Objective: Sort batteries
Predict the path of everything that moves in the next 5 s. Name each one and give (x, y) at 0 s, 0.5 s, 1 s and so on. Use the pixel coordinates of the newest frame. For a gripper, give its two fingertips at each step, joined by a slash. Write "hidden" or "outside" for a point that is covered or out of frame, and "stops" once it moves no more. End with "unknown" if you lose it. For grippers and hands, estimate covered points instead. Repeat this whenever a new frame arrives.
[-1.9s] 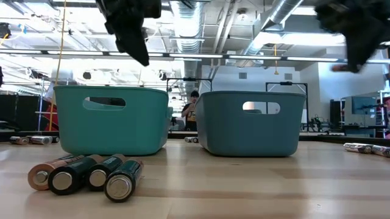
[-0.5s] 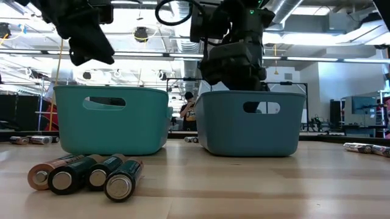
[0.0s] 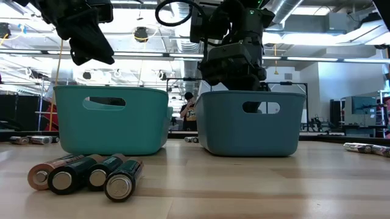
green plastic bin: (112, 120) (112, 120) (112, 120) (112, 120) (112, 120) (112, 120) (112, 120) (114, 120) (117, 120) (121, 120) (122, 120)
robot's left gripper: (115, 61)/(115, 54) (106, 70)/(107, 65) (70, 92)/(66, 90) (52, 119)/(44, 119) (49, 133)/(40, 132) (48, 133)/(38, 132) (52, 134)/(43, 133) (42, 142)/(32, 142) (48, 143)/(39, 144) (61, 125)/(56, 125) (53, 98)/(48, 97)
robot's right gripper: (240, 124)/(246, 127) (241, 49)/(245, 56) (262, 58)/(267, 66) (254, 59)/(260, 68) stops

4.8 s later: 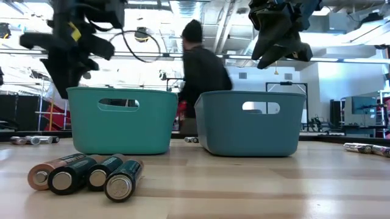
silver and black battery: (33, 141) (33, 141) (33, 141) (33, 140) (35, 139) (44, 128) (91, 75) (133, 72) hidden hidden hidden
robot's left gripper: (66, 99)/(62, 98) (46, 109)/(34, 108) (39, 127)/(24, 127) (38, 142)/(23, 142) (43, 146)/(36, 146) (49, 130)/(45, 131) (104, 68)/(103, 67) (153, 84)/(153, 83) (154, 106)/(153, 105) (159, 99)/(159, 97) (150, 48)/(151, 41)
robot's right gripper: (252, 59)/(258, 68) (249, 57)/(255, 66) (247, 54)/(253, 64) (247, 55)/(253, 64) (247, 55)/(253, 64) (247, 54)/(253, 64) (247, 55)/(253, 64) (247, 54)/(254, 64) (300, 49)/(307, 56) (386, 43)/outside outside

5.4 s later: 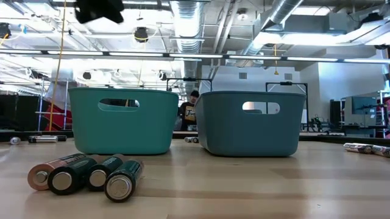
robot's left gripper: (125, 20)/(125, 11) (109, 3)/outside (107, 1)/outside (108, 2)/outside (105, 17)/(104, 7) (71, 67)/(68, 59) (51, 74)/(48, 66) (43, 82)/(39, 76) (42, 83)/(37, 78) (11, 94)/(8, 91) outside
robot's right gripper: outside outside outside outside outside (349, 42)/(353, 45) (219, 81)/(223, 83) (224, 144)/(229, 145) (220, 141)/(232, 142) (248, 72)/(258, 74) (366, 45)/(374, 47)

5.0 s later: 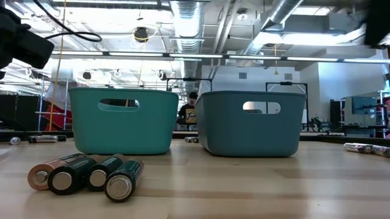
robot's left gripper: outside outside outside outside outside outside outside outside (97, 56)/(97, 54) (151, 110)/(152, 109) (154, 135)/(156, 135)
robot's right gripper: (366, 45)/(374, 47) outside outside outside outside outside outside outside outside outside outside

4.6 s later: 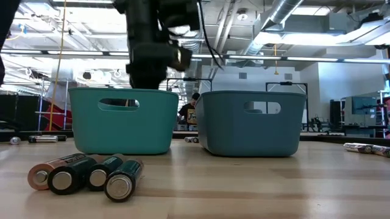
black and copper battery: (106, 172) (106, 172) (106, 172) (106, 172) (106, 172) (106, 172) (104, 172) (98, 172) stops
black and copper battery: (76, 174) (76, 174) (76, 174) (76, 174) (76, 174) (76, 174) (69, 173) (40, 171) (30, 169) (28, 169) (31, 169)
black and copper battery: (57, 171) (57, 171) (57, 171) (57, 171) (57, 171) (57, 171) (52, 170) (27, 167) (14, 166) (18, 166) (21, 166)
robot's left gripper: (154, 121)/(155, 120) (155, 135)/(156, 136) (161, 93)/(165, 89) (118, 18)/(124, 5) outside outside outside outside outside outside outside
robot's right gripper: outside outside outside outside (378, 8)/(387, 35) (229, 14)/(256, 34) (113, 144)/(152, 156) (147, 162)/(189, 172) (164, 117)/(202, 127) (135, 109)/(172, 121) (82, 114)/(121, 130)

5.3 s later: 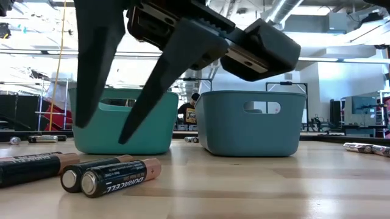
black and copper battery: (120, 178) (120, 178) (120, 178) (120, 178) (122, 179) (151, 181) (193, 179) (273, 127) hidden (235, 75) hidden
black and copper battery: (97, 172) (97, 172) (97, 172) (97, 172) (90, 171) (62, 168) (55, 167) stops
black and copper battery: (33, 169) (33, 169) (33, 169) (33, 169) (33, 169) (28, 169) (23, 168) stops
robot's left gripper: outside outside outside outside outside outside outside outside outside (7, 83)/(7, 74) (24, 82)/(28, 72)
robot's right gripper: (85, 118)/(124, 133) (80, 116)/(120, 132) (106, 124)/(142, 137) (125, 129)/(163, 142) (100, 162)/(141, 176) (142, 181)/(182, 189) (206, 195)/(212, 195) (275, 144)/(280, 144) (275, 0)/(278, 1) (226, 43)/(227, 43) (238, 120)/(239, 120)

